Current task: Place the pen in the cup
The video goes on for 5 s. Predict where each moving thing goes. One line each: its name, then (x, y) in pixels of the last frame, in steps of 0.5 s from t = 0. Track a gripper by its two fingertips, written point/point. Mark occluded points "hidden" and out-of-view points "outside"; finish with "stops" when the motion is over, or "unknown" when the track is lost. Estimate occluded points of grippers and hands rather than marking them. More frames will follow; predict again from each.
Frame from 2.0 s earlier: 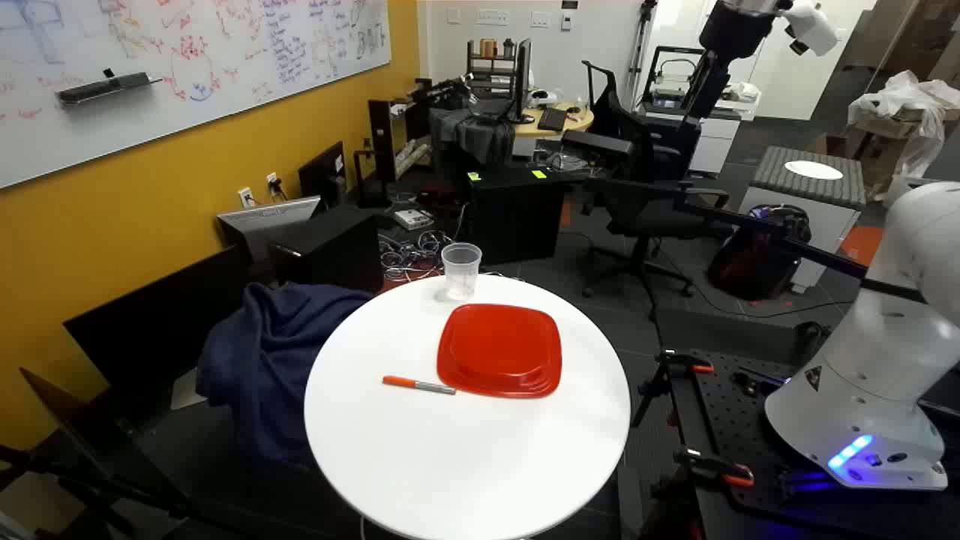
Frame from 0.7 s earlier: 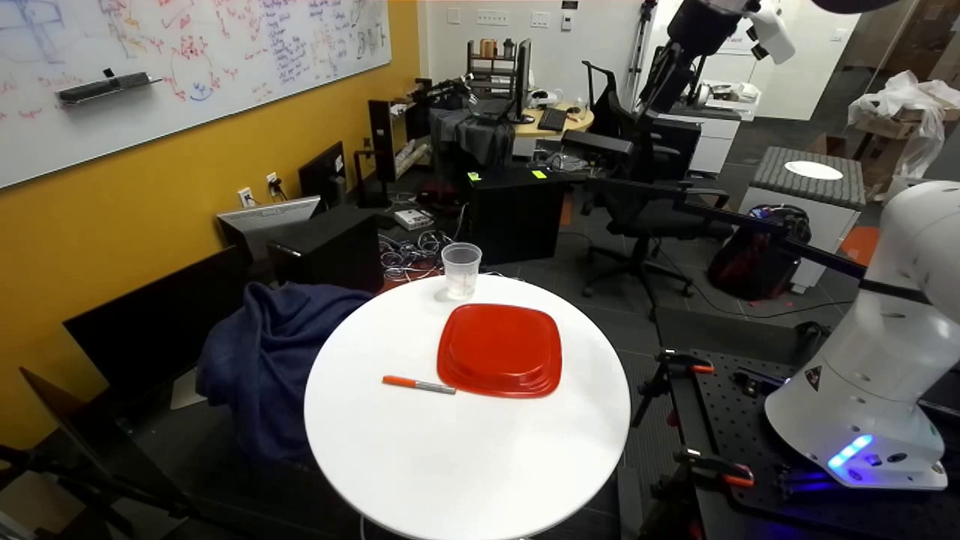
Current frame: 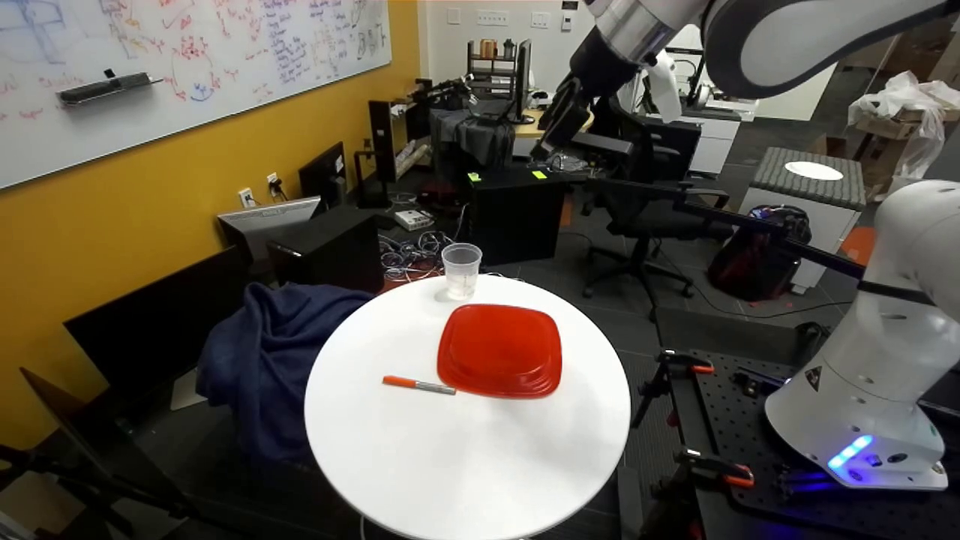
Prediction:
gripper: (541, 124)/(535, 155) (491, 171)/(485, 204) (446, 212)/(438, 248) (413, 251)/(403, 287) (406, 261)/(396, 298) (412, 271)/(402, 307) (420, 299)/(410, 334) (417, 317)/(406, 351) (402, 330)/(391, 365) (401, 349)/(389, 382) (398, 357)/(387, 390)

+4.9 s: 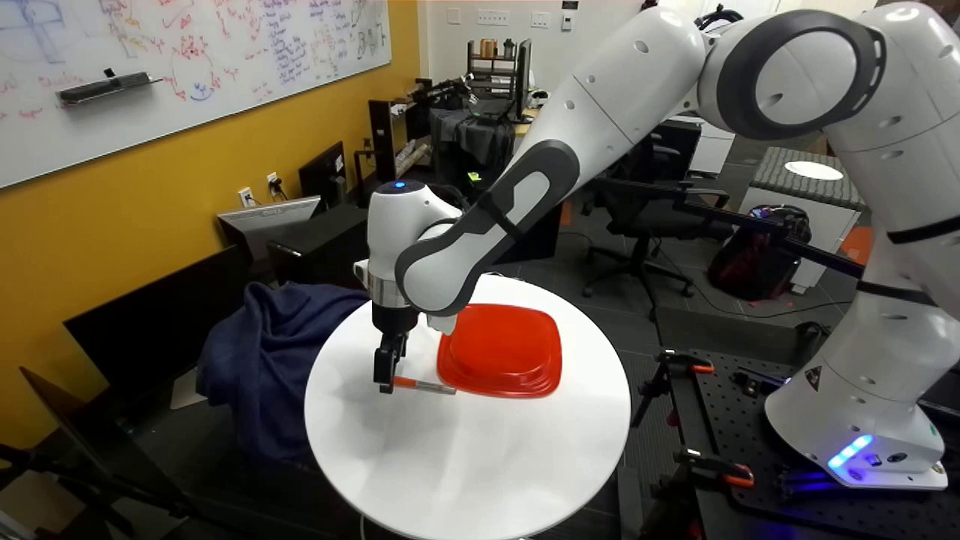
orange-capped gray marker pen: (418, 386) (418, 386) (418, 386) (418, 386) (418, 384) (418, 383) (406, 364) (399, 332) (412, 292) (434, 243) (450, 208)
gripper: (399, 355)/(387, 389) (398, 360)/(386, 393) (396, 368)/(387, 393) (396, 370)/(386, 394) (392, 376)/(390, 383) (392, 376)/(390, 382) (380, 357)/(377, 363) (368, 320)/(364, 327) (382, 277)/(379, 284) (406, 222)/(403, 229) (425, 184)/(421, 191)

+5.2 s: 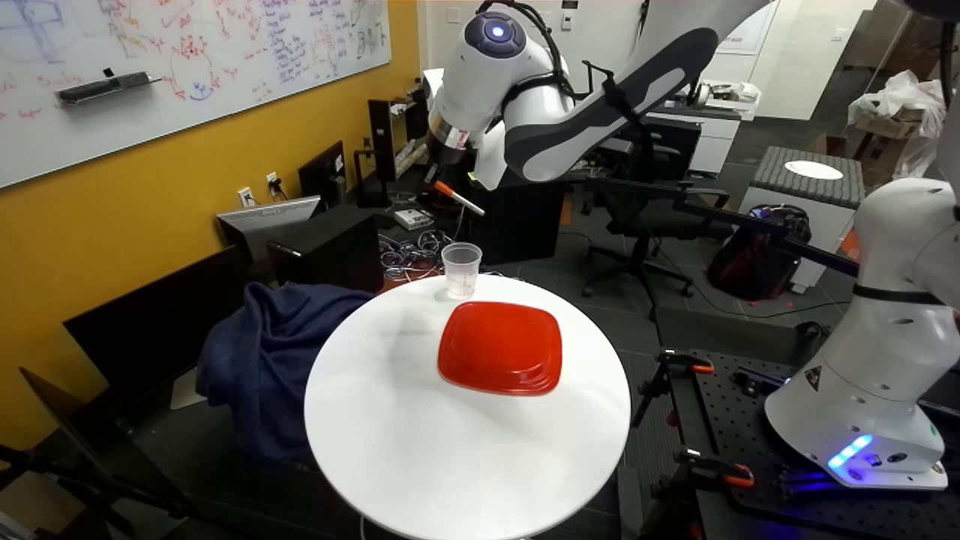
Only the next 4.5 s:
orange-capped gray marker pen: (456, 197) (459, 195) (457, 200) (452, 209) (451, 219) (448, 228) (447, 240) (450, 249) (455, 258) (459, 266)
gripper: (431, 177)/(428, 183) (436, 172)/(431, 178) (438, 176)/(433, 182) (434, 184)/(429, 190) (434, 193)/(429, 197) (432, 198)/(427, 202) (432, 205)/(426, 209) (437, 211)/(427, 218) (448, 207)/(421, 225) (450, 205)/(419, 226)

